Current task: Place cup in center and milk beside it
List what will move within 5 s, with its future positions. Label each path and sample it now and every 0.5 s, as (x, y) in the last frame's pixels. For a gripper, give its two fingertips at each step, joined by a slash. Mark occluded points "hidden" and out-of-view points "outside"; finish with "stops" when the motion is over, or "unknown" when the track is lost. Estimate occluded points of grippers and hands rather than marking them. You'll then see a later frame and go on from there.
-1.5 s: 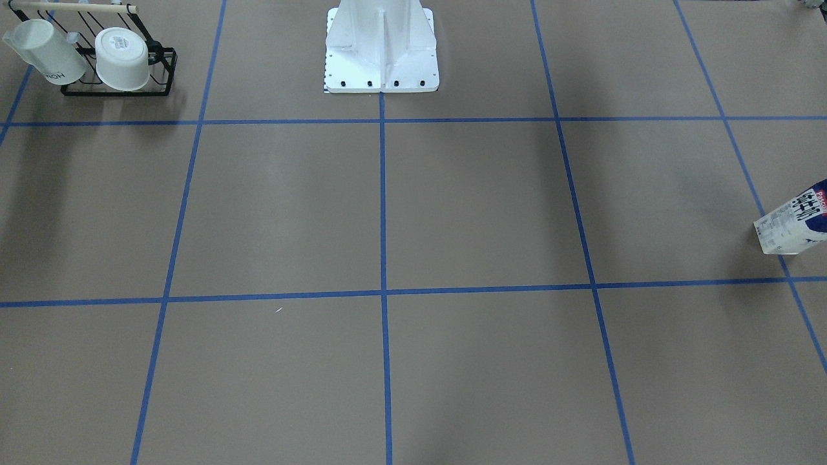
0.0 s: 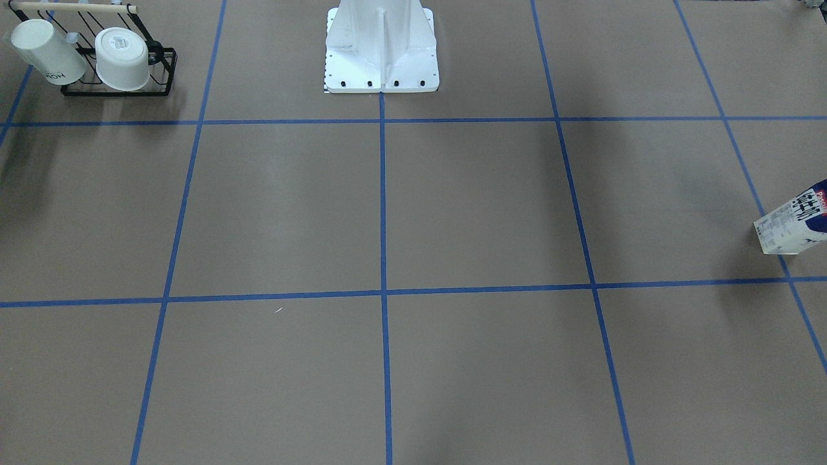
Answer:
white mug with dark lettering: hidden hidden hidden hidden hidden (261, 240) (312, 219) (388, 186) stops
left gripper: outside outside outside outside outside (270, 229)/(283, 223) (323, 209)/(335, 205) (401, 180)/(412, 178) (400, 182)/(410, 180) (397, 185)/(408, 182) (374, 195)/(410, 188)

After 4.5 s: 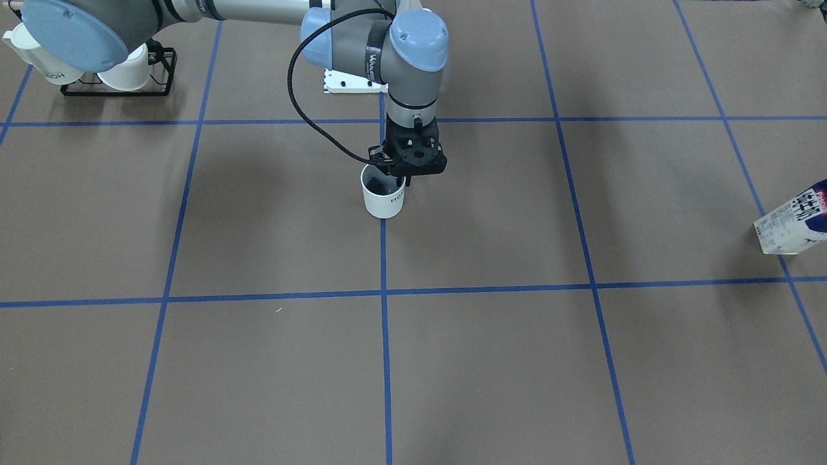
left gripper: (398, 185)/(408, 182) (375, 194)/(410, 188) (352, 204)/(411, 194) outside outside outside outside outside outside outside outside

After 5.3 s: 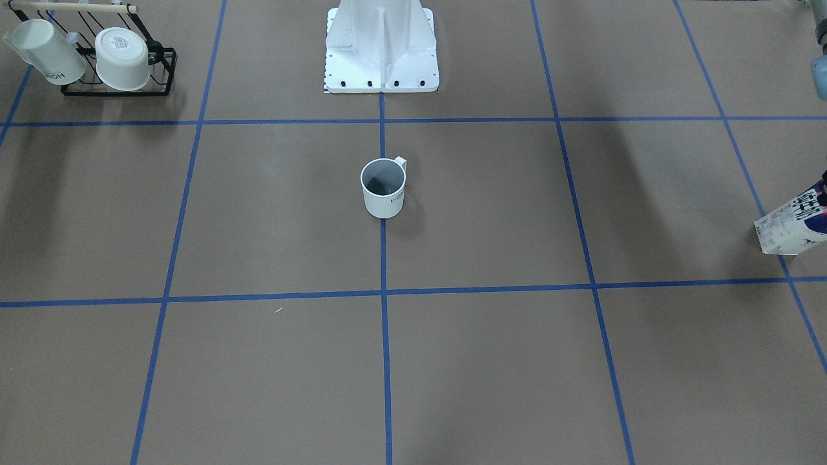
blue and white milk carton: (802, 218) (769, 210) (735, 203) (684, 194) (562, 181) (506, 179) (467, 180) (438, 181) stops
right gripper: outside outside outside (700, 175)/(738, 172) (569, 164)/(607, 158) (506, 162)/(542, 156) (459, 163)/(495, 158) (431, 163)/(468, 159) (451, 161)/(497, 159) (472, 158)/(527, 160) (488, 156)/(550, 160)

